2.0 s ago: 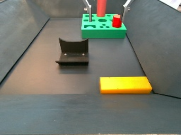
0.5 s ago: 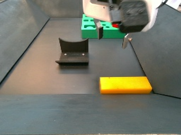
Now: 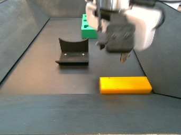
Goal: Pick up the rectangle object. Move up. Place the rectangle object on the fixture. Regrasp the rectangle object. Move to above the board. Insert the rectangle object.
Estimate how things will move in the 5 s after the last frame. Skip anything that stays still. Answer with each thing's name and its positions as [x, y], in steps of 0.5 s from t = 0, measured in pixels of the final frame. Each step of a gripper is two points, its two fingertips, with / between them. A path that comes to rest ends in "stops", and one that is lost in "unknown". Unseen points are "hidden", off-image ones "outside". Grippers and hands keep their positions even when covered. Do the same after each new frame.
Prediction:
yellow rectangular block: [125, 85] [125, 85] [125, 85] [125, 85] [124, 84] [125, 80] [125, 79] [127, 74] [129, 67] [133, 53] [135, 34]
gripper: [103, 49]/[121, 60] [108, 64]/[125, 79] [110, 74]/[123, 91] [109, 73]/[117, 91] [103, 73]/[108, 91] [105, 77]/[107, 85] [106, 77]/[108, 85] [106, 74]/[108, 82] [107, 64]/[110, 72] [109, 50]/[112, 58] [109, 33]/[113, 39]

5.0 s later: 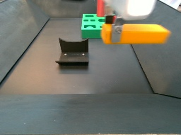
yellow rectangular block: [135, 34] [111, 31] [94, 29] [76, 25] [73, 14] [72, 12] [73, 21] [74, 35] [73, 43] stops
gripper: [109, 33]/[113, 39] [91, 32]/[97, 37] [77, 32]/[85, 36] [64, 29]/[74, 32] [64, 18]/[76, 19] [66, 17]/[78, 17] [68, 29]/[79, 29] [69, 47]/[79, 46] [68, 55]/[77, 54] [62, 53]/[82, 53] [59, 40]/[81, 39]

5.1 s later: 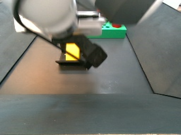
gripper: [58, 36]/[81, 36] [56, 21]/[80, 20] outside outside outside outside outside outside [60, 2]/[84, 0] [62, 20]/[84, 18] [64, 34]/[84, 32]

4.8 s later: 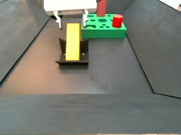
yellow rectangular block: [73, 42] [73, 40] [72, 29] [72, 14] [80, 4] hidden hidden hidden [92, 1] [90, 2] [90, 4]
gripper: [63, 28]/[84, 27] [69, 32]/[78, 32] [68, 19]/[78, 19] [68, 2]/[79, 2] outside outside outside outside outside outside outside

